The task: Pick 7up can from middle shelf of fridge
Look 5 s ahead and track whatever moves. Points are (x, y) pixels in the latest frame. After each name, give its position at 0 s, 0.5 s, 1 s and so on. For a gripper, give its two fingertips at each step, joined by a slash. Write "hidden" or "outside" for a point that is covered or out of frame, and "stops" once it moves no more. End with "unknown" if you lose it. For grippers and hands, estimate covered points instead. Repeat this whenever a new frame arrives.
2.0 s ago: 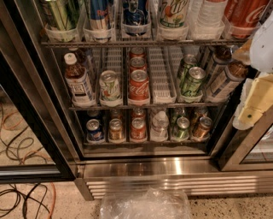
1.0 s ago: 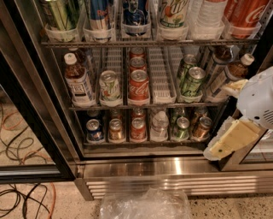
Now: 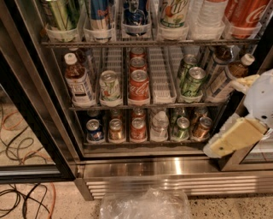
robot gripper with yellow fingers: (206, 151)/(232, 83) (189, 127)/(229, 59) (182, 118)/(227, 50) (162, 120)/(205, 54) (146, 121)/(189, 59) (132, 122)/(176, 65) (134, 122)/(177, 63) (126, 123)/(167, 63) (111, 123)/(151, 64) (101, 131)/(141, 79) (93, 137)/(133, 89)

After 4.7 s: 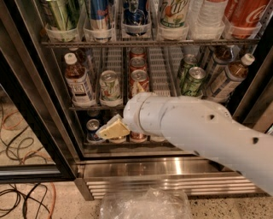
robot gripper with yellow fingers: (97, 133)/(138, 84) (93, 137)/(132, 88) (91, 135)/(130, 86) (87, 128)/(125, 78) (81, 125)/(116, 74) (86, 125)/(119, 74) (90, 127)/(124, 76) (93, 127)/(124, 76) (89, 126)/(120, 74) (93, 122)/(122, 72) (96, 117)/(125, 69)

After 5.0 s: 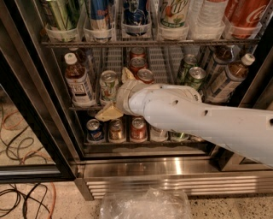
white and green 7up can: (110, 87) (110, 87) (110, 87) (109, 87) (109, 87) (107, 88) (107, 88) (107, 87) (107, 84) (101, 87) (96, 102)
robot gripper with yellow fingers: (96, 117)/(125, 69) (96, 116)/(125, 68) (94, 112)/(124, 65) (92, 108)/(120, 66) (90, 104)/(116, 67) (93, 95)/(112, 69) (93, 93)/(110, 70) (93, 91)/(109, 69) (92, 90)/(105, 65) (85, 94)/(97, 67) (81, 109)/(92, 80)

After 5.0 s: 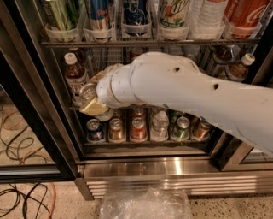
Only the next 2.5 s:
white and green 7up can: (96, 102) (103, 117) (105, 124) (103, 126) (94, 135) (87, 142)
robot gripper with yellow fingers: (81, 109)/(92, 80) (87, 127)/(96, 96) (91, 135)/(99, 103) (89, 138)/(97, 103) (80, 149)/(88, 113) (73, 158)/(82, 121)

